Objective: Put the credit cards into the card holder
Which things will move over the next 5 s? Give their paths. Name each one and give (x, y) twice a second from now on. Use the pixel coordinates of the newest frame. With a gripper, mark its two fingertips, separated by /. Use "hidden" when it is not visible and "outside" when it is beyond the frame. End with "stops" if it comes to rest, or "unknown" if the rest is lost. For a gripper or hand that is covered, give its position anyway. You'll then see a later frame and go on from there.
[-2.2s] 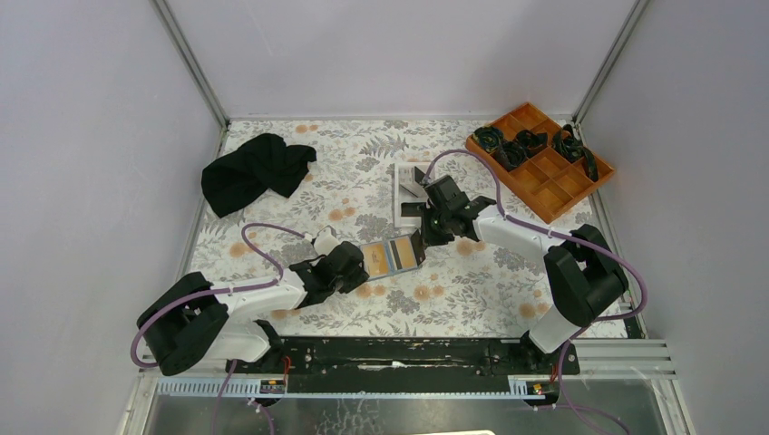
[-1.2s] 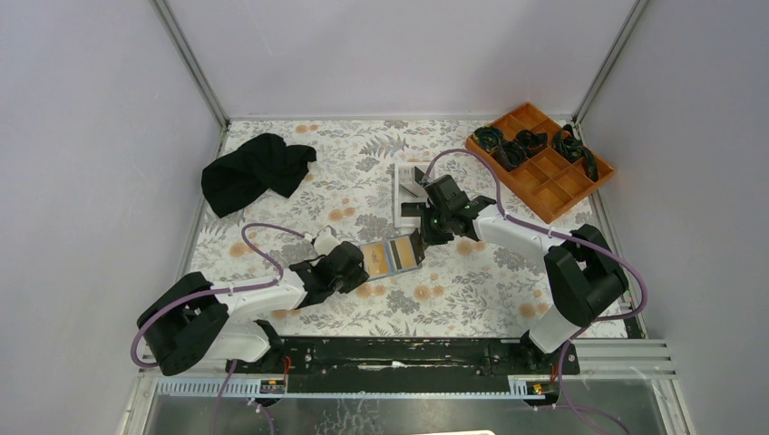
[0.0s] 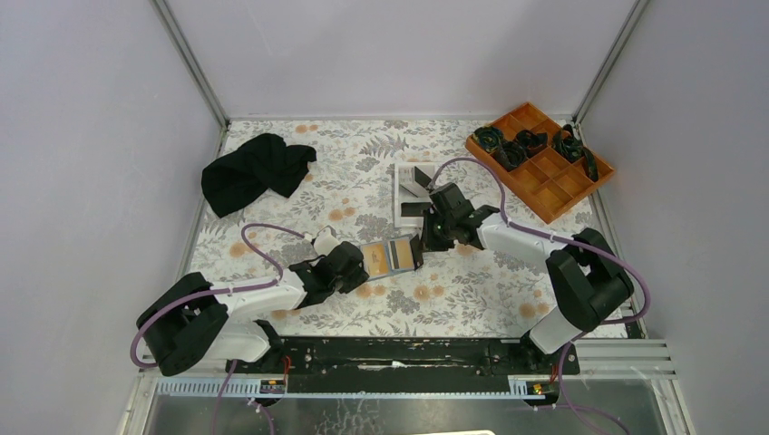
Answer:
black credit card: (417, 252) (416, 249) (410, 243) (398, 244) (387, 251) (390, 249) (388, 245) (397, 243) (396, 233) (392, 242) (387, 252)
robot's right gripper: (419, 248)/(419, 248) (418, 245)/(418, 245) (414, 240)/(414, 240) (400, 241)/(400, 241) (389, 247)/(389, 247) (390, 250)/(390, 250) (390, 243)/(390, 243) (399, 241)/(399, 241) (399, 230)/(399, 230) (391, 241)/(391, 241) (387, 252)/(387, 252)

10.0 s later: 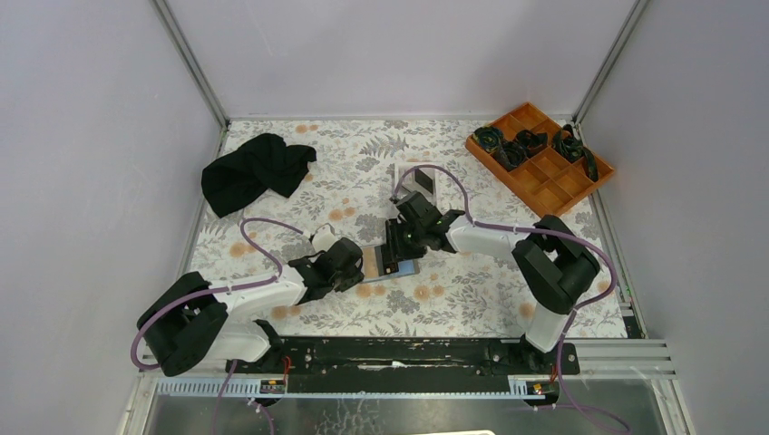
black credit card: (389, 260) (389, 260) (389, 260) (388, 260) (383, 260) (378, 260) stops
robot's left gripper: (358, 276)/(362, 274) (358, 276)/(362, 274) (357, 276)/(361, 274) (356, 277)/(360, 275) (356, 277)/(360, 275) (357, 277)/(360, 274) (357, 275)/(360, 273) (357, 274)/(360, 272) (348, 272)/(356, 267) (343, 274)/(356, 264) (354, 266)/(365, 256)
robot's right gripper: (385, 260)/(396, 258) (393, 252)/(396, 252) (398, 253)/(398, 253) (399, 257)/(399, 257) (394, 259)/(394, 259) (390, 259)/(390, 259) (387, 257)/(387, 257) (383, 253)/(383, 253) (380, 254)/(380, 254) (378, 255)/(384, 254) (394, 242)/(405, 241)

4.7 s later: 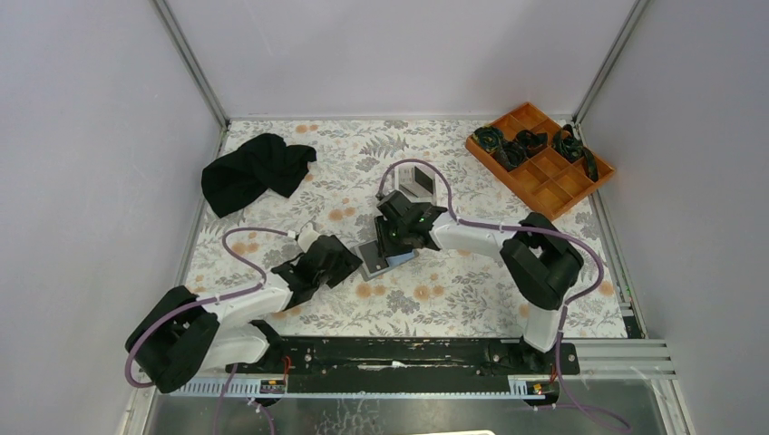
grey folding card holder: (387, 255) (388, 254) (387, 254) (383, 251) (382, 251) (386, 253) (389, 256) (393, 258) (396, 257) (400, 257) (403, 256)
robot's left gripper: (348, 270)/(360, 260) (355, 265)/(366, 255) (355, 265)/(367, 255) (354, 265)/(366, 255) (353, 266)/(365, 256) (349, 268)/(364, 255) (357, 263)/(371, 251) (362, 261)/(375, 249) (367, 258)/(380, 247) (373, 261)/(388, 252) (385, 256)/(402, 248)
robot's right gripper: (380, 253)/(389, 251) (407, 245)/(421, 244) (409, 251)/(422, 253) (403, 245)/(414, 249) (401, 250)/(408, 252) (407, 255)/(407, 255) (412, 259)/(412, 259) (417, 263)/(417, 263) stops

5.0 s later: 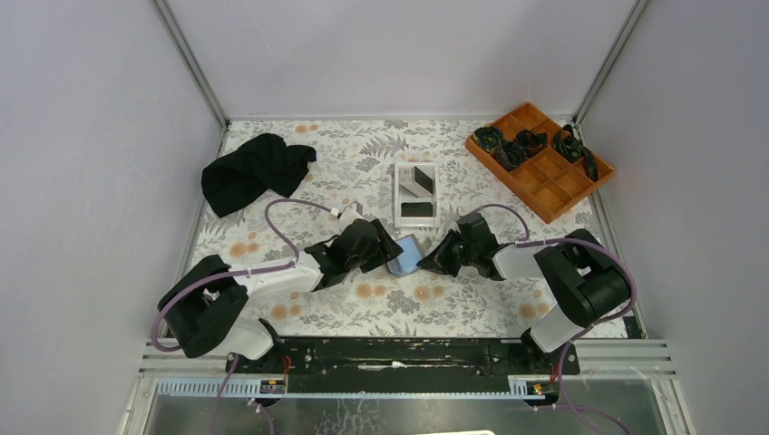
robot's left gripper: (385, 256)/(401, 248) (398, 256)/(415, 248) (404, 257)/(421, 250) (408, 260)/(424, 253) (411, 260)/(423, 255) (412, 258)/(421, 254) (417, 259)/(421, 257) (417, 266)/(420, 265) stops
robot's right gripper: (420, 264)/(420, 264) (422, 266)/(422, 266) (426, 269)/(426, 269) (421, 268)/(428, 274) (437, 273)/(446, 278) (447, 268)/(456, 273) (448, 258)/(458, 262) (445, 246)/(455, 249) (439, 239)/(449, 241) (437, 243)/(445, 244) (436, 239)/(441, 240)

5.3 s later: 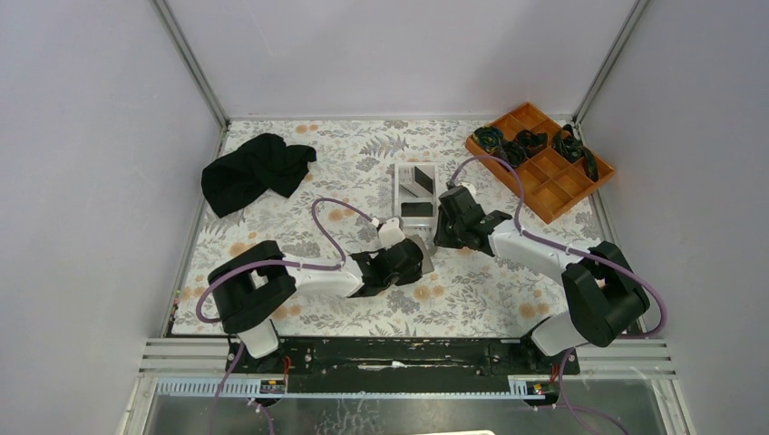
robot's left gripper: (417, 269)/(419, 268) (417, 269)/(419, 268) (419, 268)/(421, 267) (419, 268)/(421, 267) (419, 268)/(421, 267) (419, 268)/(421, 267) (413, 265)/(417, 264) (404, 262)/(409, 261) (397, 269)/(402, 267) (400, 267)/(407, 266) (402, 269)/(411, 267)
robot's right gripper: (435, 240)/(441, 240) (433, 241)/(440, 242) (434, 242)/(441, 242) (435, 242)/(440, 242) (435, 241)/(437, 241) (435, 241)/(435, 241) (433, 242)/(433, 242) (433, 242)/(433, 242) (432, 243)/(432, 243) (431, 243)/(431, 243) (425, 244)/(425, 244)

